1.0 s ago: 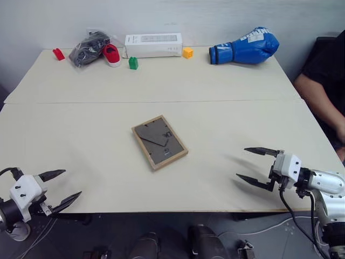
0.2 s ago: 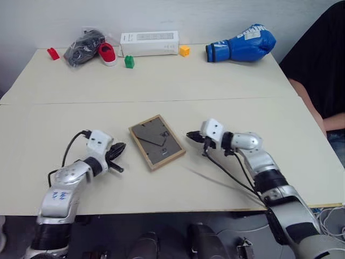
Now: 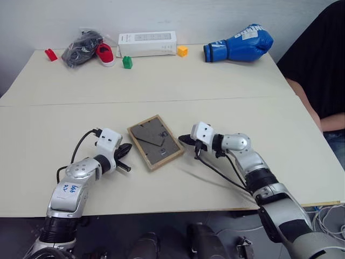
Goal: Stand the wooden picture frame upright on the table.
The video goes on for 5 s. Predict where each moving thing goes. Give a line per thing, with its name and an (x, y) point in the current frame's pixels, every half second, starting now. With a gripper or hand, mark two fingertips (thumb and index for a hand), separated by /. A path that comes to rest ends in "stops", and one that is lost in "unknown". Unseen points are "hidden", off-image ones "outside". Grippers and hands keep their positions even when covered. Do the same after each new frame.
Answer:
wooden picture frame: (156, 142) (160, 149) (162, 150) (159, 149) (157, 149) (156, 143) (153, 136) (157, 143) (163, 146) (165, 145) (161, 145)
left gripper: (131, 144)/(132, 145) (139, 154)/(140, 156) (126, 160)/(127, 161) (139, 161)/(142, 159) (149, 161)/(154, 158) (148, 162)/(151, 160) (145, 158)/(148, 158) (146, 162)/(150, 166) (151, 166)/(155, 169) (151, 166)/(156, 166) (147, 167)/(151, 164)
right gripper: (178, 137)/(178, 139) (180, 160)/(180, 161) (194, 156)/(194, 158) (184, 157)/(184, 158) (177, 157)/(177, 159) (188, 153)/(187, 158) (187, 140)/(186, 155) (154, 123)/(153, 147) (160, 130)/(155, 162) (169, 132)/(168, 167) (177, 124)/(178, 153)
hand on the left: outside outside outside outside outside (337, 135)/(333, 148) (342, 130)/(336, 149) (343, 131)/(343, 155) (343, 131)/(341, 154) (343, 131)/(338, 153) (343, 132)/(335, 151)

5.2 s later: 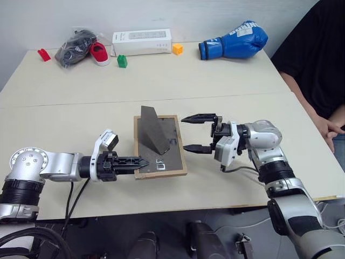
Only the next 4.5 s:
wooden picture frame: (160, 146) (155, 146) (155, 151) (158, 152) (160, 150) (160, 142) (162, 126) (167, 118) (171, 123) (173, 125)
left gripper: (146, 167)/(149, 163) (146, 170)/(150, 166) (147, 177)/(151, 174) (148, 178)/(152, 175) (141, 173)/(146, 170) (106, 148)/(114, 151) (99, 141)/(111, 158) (111, 144)/(122, 164) (114, 143)/(124, 162) (112, 142)/(123, 161)
right gripper: (181, 120)/(183, 147) (179, 125)/(180, 140) (175, 125)/(176, 142) (163, 126)/(168, 144) (162, 133)/(169, 144) (170, 132)/(172, 142) (174, 122)/(173, 133) (174, 125)/(172, 131) (176, 131)/(173, 137) (177, 133)/(173, 140)
hand on the left: (343, 132)/(334, 150) (335, 124)/(325, 143) (329, 120)/(320, 138) (327, 119)/(317, 137) (323, 117)/(314, 135) (323, 117)/(313, 135) (331, 123)/(321, 140) (342, 131)/(330, 146) stops
hand on the right: (328, 135)/(327, 141) (318, 128)/(317, 134) (313, 124)/(313, 131) (310, 122)/(310, 129) (307, 121)/(307, 128) (307, 122)/(307, 129) (314, 127)/(314, 134) (324, 134)/(324, 141) stops

